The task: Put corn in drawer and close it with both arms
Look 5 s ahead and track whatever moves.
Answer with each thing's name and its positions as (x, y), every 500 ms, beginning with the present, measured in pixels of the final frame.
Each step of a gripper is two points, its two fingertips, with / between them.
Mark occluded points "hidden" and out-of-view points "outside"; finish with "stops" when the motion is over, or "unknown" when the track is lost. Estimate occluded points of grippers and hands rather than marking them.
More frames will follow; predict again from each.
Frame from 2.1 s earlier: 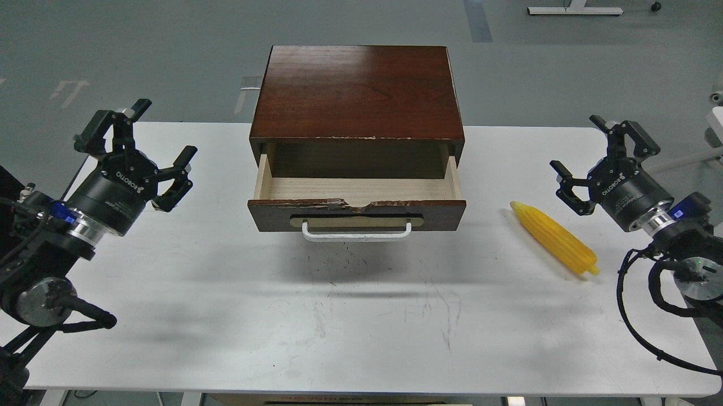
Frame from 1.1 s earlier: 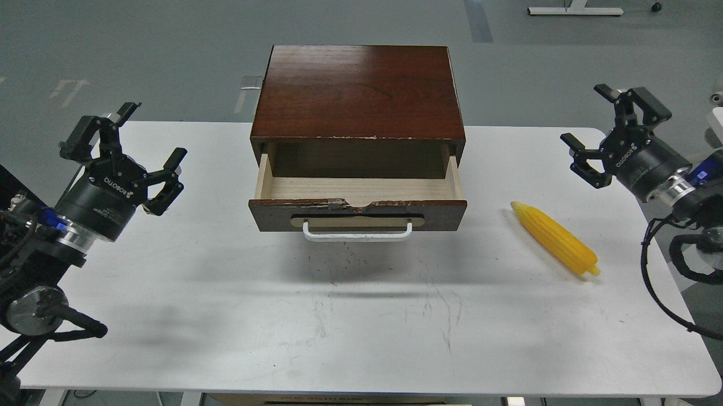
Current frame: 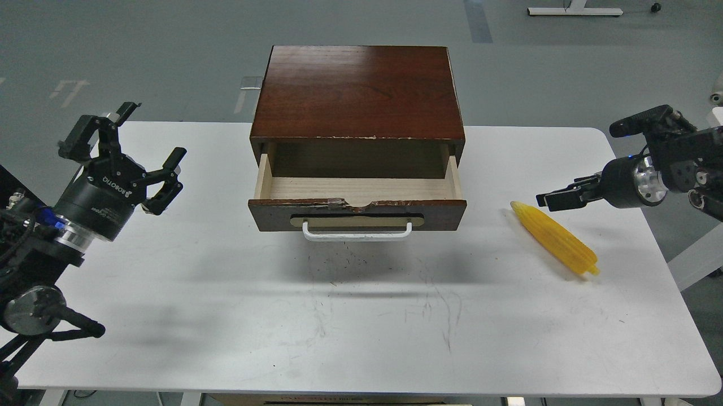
yellow corn cob: (555, 238) (555, 238) (552, 240) (548, 167) (424, 112) (350, 144) (340, 166) (337, 174) stops
robot's left gripper: (123, 101)/(173, 142) (121, 100)/(171, 140) (120, 99)/(170, 140) (117, 97)/(168, 139) (107, 92)/(159, 134) (103, 91)/(155, 133) (102, 91)/(155, 133) (102, 91)/(154, 134) (101, 93)/(153, 135) (102, 96)/(151, 139) (125, 104)/(165, 149)
robot's right gripper: (539, 204)/(574, 189) (532, 237)/(564, 216) (546, 244)/(549, 242) (547, 181)/(549, 180) (434, 88)/(436, 86) (349, 158)/(350, 155) (347, 186)/(352, 165) (349, 197)/(359, 157) (325, 106)/(359, 76) (480, 52)/(487, 88) (557, 117)/(533, 157)

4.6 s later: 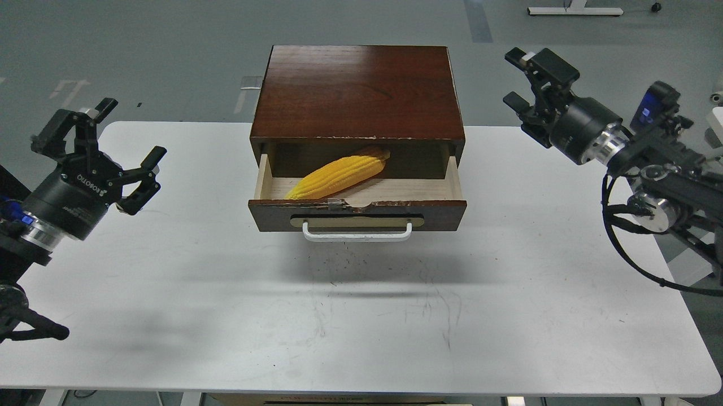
yellow corn cob: (338, 175) (338, 175) (338, 175) (338, 175) (337, 174) (336, 173) (336, 171) (334, 162) (333, 152) hidden hidden
wooden drawer with white handle: (357, 191) (357, 191) (357, 191) (357, 191) (357, 190) (356, 189) (355, 187) (355, 176) (355, 165) (356, 157) (356, 155)
robot's left gripper: (104, 97)/(154, 140) (143, 105)/(175, 149) (301, 165)/(280, 147) (407, 274)/(407, 273) (385, 268)/(385, 268) (360, 243)/(360, 243) (351, 232)/(351, 232) (345, 215)/(345, 215) (345, 202)/(345, 202) (339, 189)/(339, 189) (337, 186)/(337, 186)
robot's right gripper: (518, 57)/(511, 99) (554, 129)/(531, 168) (539, 136)/(517, 175) (537, 141)/(516, 180) (535, 148)/(515, 186) (535, 150)/(514, 188) (535, 155)/(514, 194) (534, 158)/(514, 197) (535, 162)/(514, 200) (535, 167)/(515, 205) (535, 169)/(515, 207)

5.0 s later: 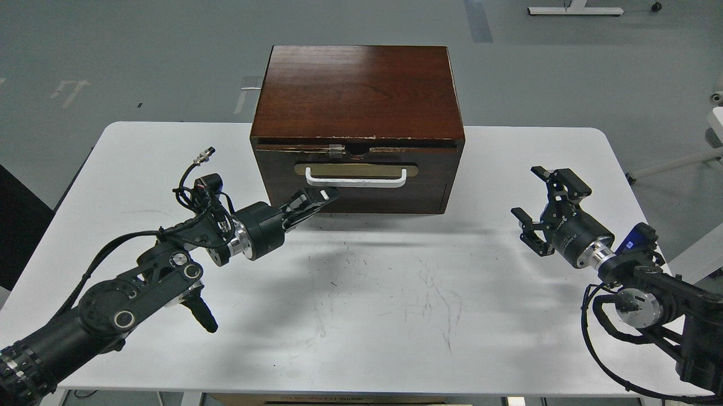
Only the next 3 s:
robot's left gripper: (337, 186)/(337, 186) (335, 177)/(335, 177) (335, 172)/(335, 172) (326, 166)/(326, 166) (333, 195)/(333, 195) (292, 125)/(299, 164) (177, 106)/(210, 150)
robot's right gripper: (535, 169)/(515, 207) (535, 169)/(515, 207) (536, 170)/(516, 208) (535, 172)/(515, 210) (536, 172)/(517, 210) (541, 161)/(520, 199) (544, 149)/(520, 187)

